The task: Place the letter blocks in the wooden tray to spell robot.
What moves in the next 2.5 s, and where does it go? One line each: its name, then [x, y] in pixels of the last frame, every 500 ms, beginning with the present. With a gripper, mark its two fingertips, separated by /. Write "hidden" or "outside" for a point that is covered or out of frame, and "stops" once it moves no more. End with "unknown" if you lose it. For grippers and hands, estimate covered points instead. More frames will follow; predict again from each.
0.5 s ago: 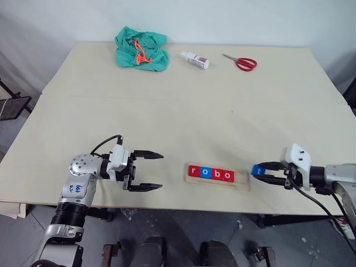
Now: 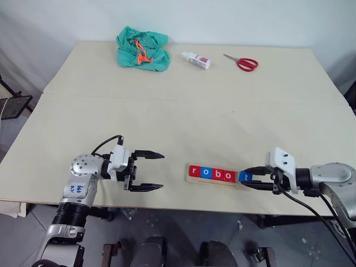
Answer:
left gripper: [165, 157]/[164, 186] [164, 157]/[164, 186] [165, 157]/[165, 186] [166, 157]/[166, 186] [165, 156]/[166, 184] [151, 137]/[159, 161]
right gripper: [244, 171]/[241, 182] [242, 167]/[238, 188] [252, 170]/[249, 179] [249, 174]/[249, 176] [250, 167]/[250, 169] [268, 167]/[262, 190]

